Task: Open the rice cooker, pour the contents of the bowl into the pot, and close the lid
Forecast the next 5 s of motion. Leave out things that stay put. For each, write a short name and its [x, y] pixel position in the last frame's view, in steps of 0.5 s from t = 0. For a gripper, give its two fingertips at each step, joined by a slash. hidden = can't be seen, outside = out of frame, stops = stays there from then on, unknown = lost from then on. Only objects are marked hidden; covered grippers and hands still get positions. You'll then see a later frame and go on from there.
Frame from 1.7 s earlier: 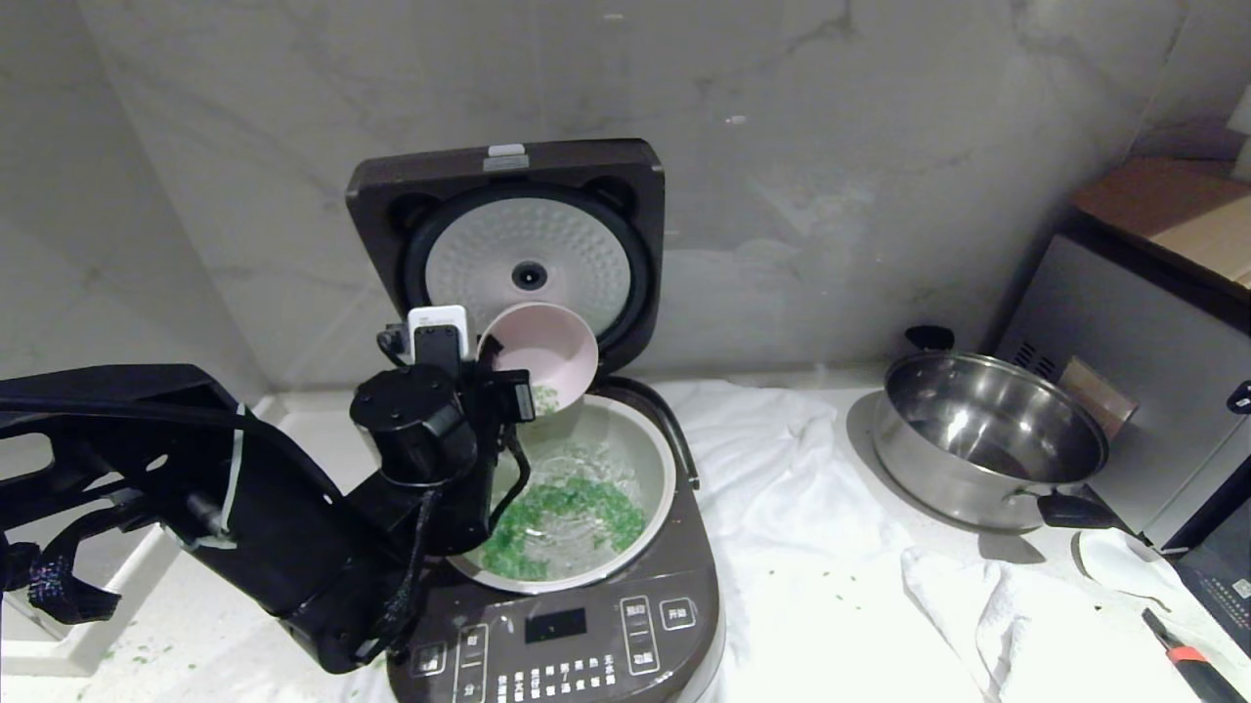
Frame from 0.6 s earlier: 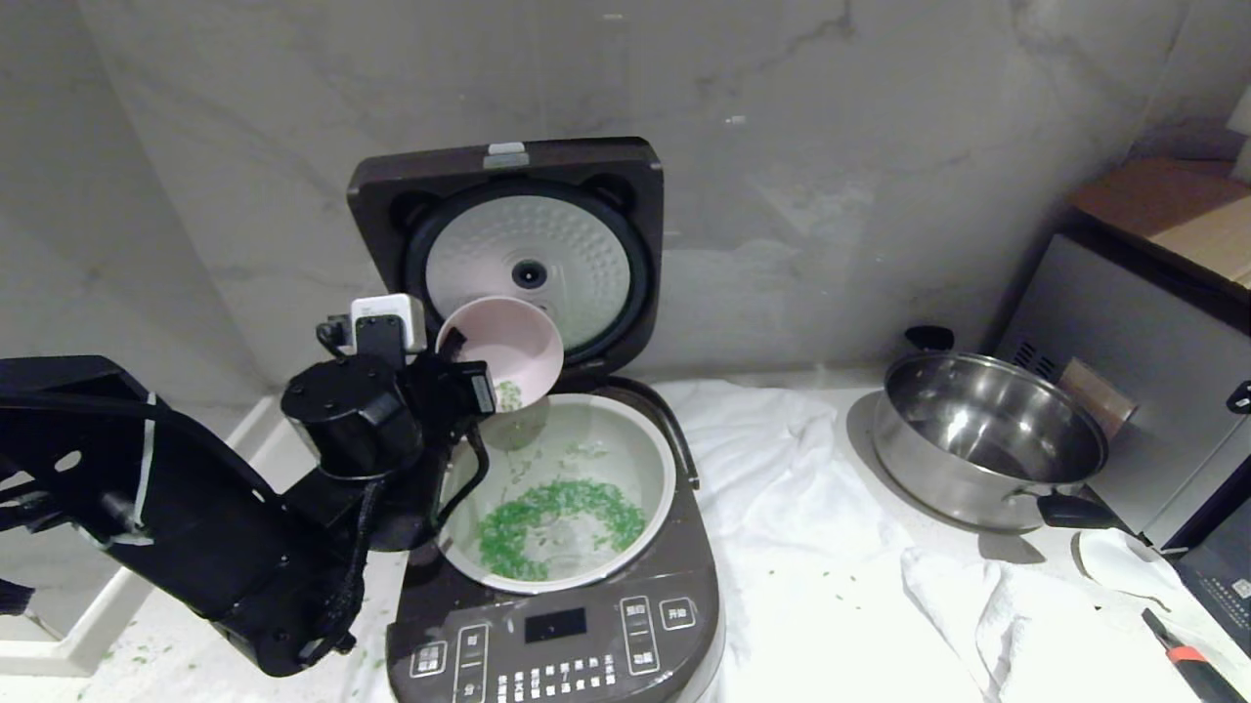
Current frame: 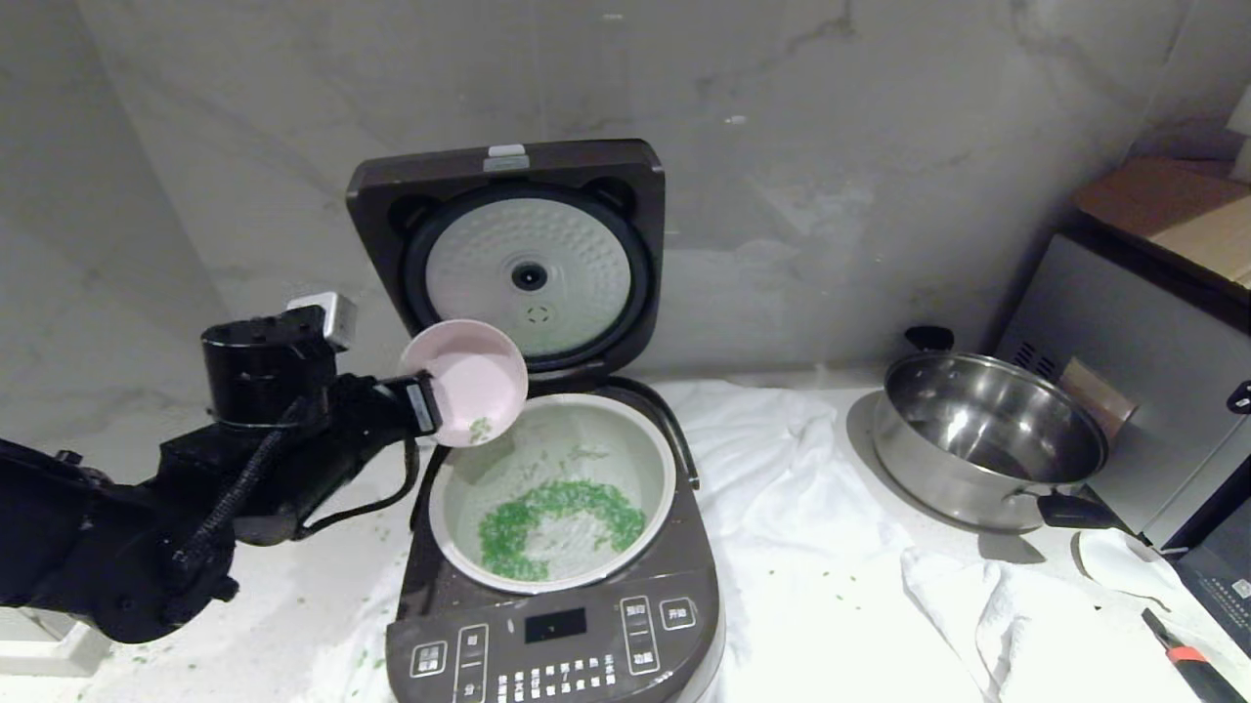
pink bowl: [463, 383] [361, 404] [262, 439] [169, 502] [127, 567] [133, 625] [135, 674] [94, 696] [66, 701] stops
robot's left gripper: [414, 377]/[418, 376] [333, 416]/[337, 415] [225, 444]/[229, 442] [139, 515]/[144, 513] [47, 605]/[53, 603] [57, 661]/[62, 658] outside outside outside outside outside

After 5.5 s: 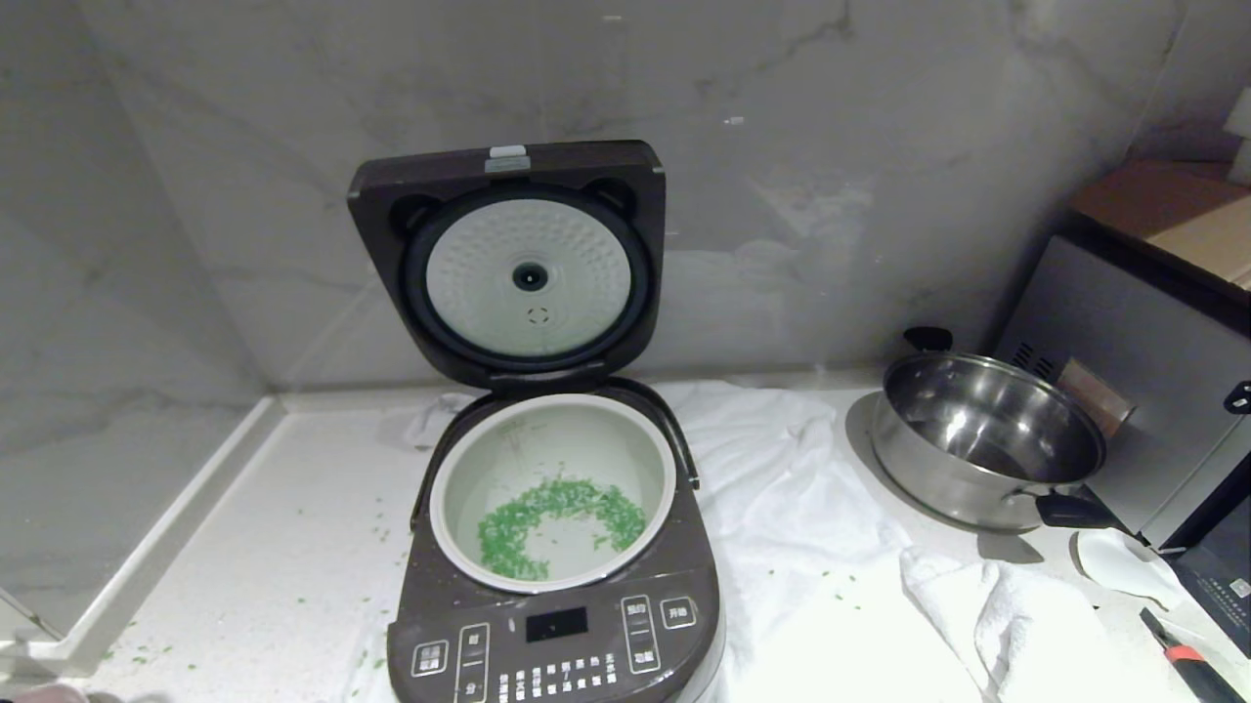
robot's left gripper: outside outside outside [174, 636]/[229, 635] [273, 442]/[276, 442] [320, 344]/[323, 343] [344, 187]/[347, 185] [367, 84]/[371, 82] [453, 104]/[457, 103] [480, 141]/[483, 140] [473, 168]/[477, 167]

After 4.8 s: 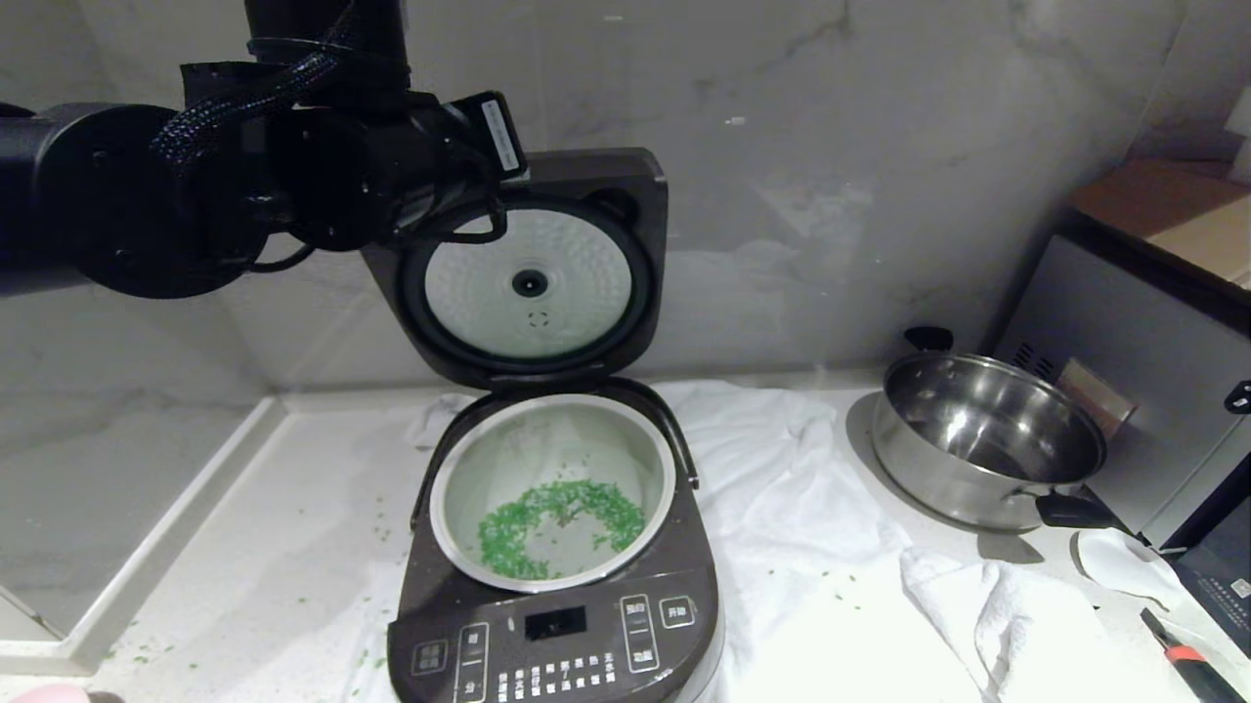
rice cooker lid: [516, 269] [518, 289] [522, 322] [540, 403] [553, 467] [554, 481] stops
robot's left gripper: [477, 155]/[481, 154] [465, 203]/[469, 202] [453, 271]/[457, 271] [477, 398]/[481, 397] [456, 513]/[460, 513] [455, 583]/[459, 583] [479, 612]/[483, 612] [455, 524]/[459, 523] [424, 491]/[428, 490] [231, 468]/[235, 467] outside

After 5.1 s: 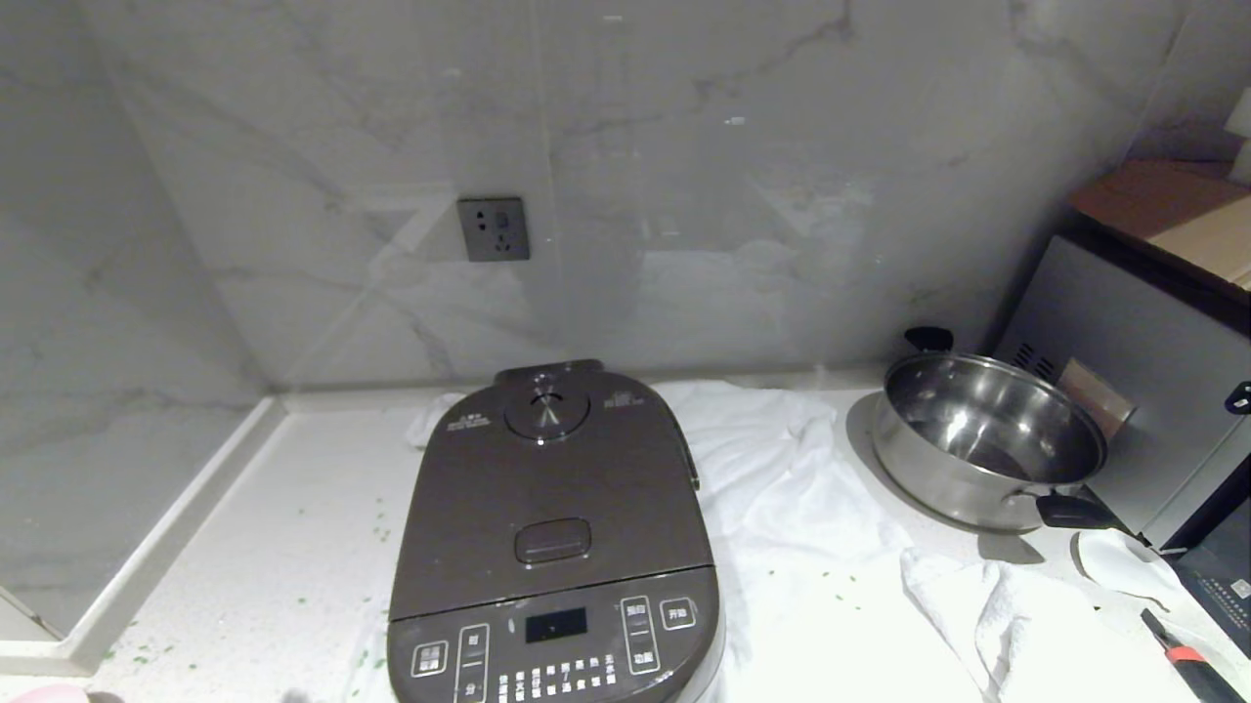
robot's right gripper: outside outside outside outside outside [1156, 460]/[1156, 460] [865, 417]/[867, 417] [745, 529]/[747, 529] [699, 565]/[702, 564] [672, 605]/[674, 605] [667, 610]/[670, 609]

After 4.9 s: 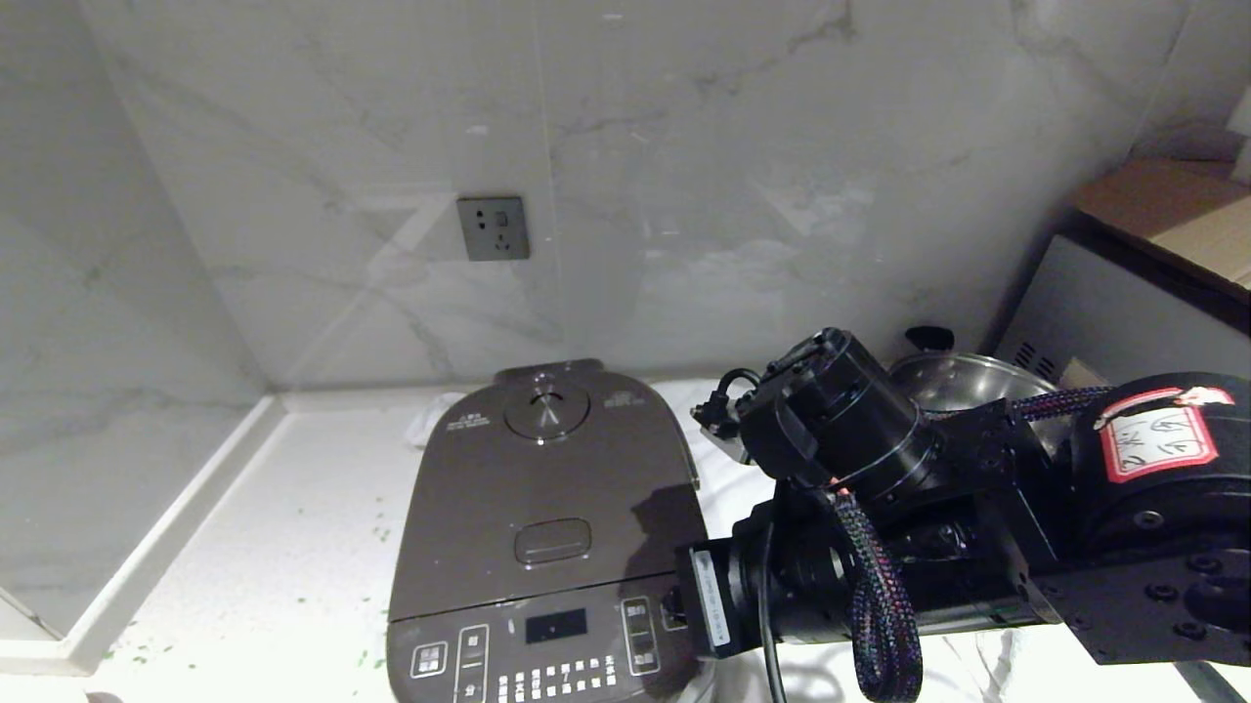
robot's right gripper: [667, 609]/[669, 608] [668, 618]/[670, 617] [671, 626]/[673, 626] [680, 563]/[682, 563] [803, 454]/[805, 454] [1077, 371]/[1079, 371] outside outside outside outside outside

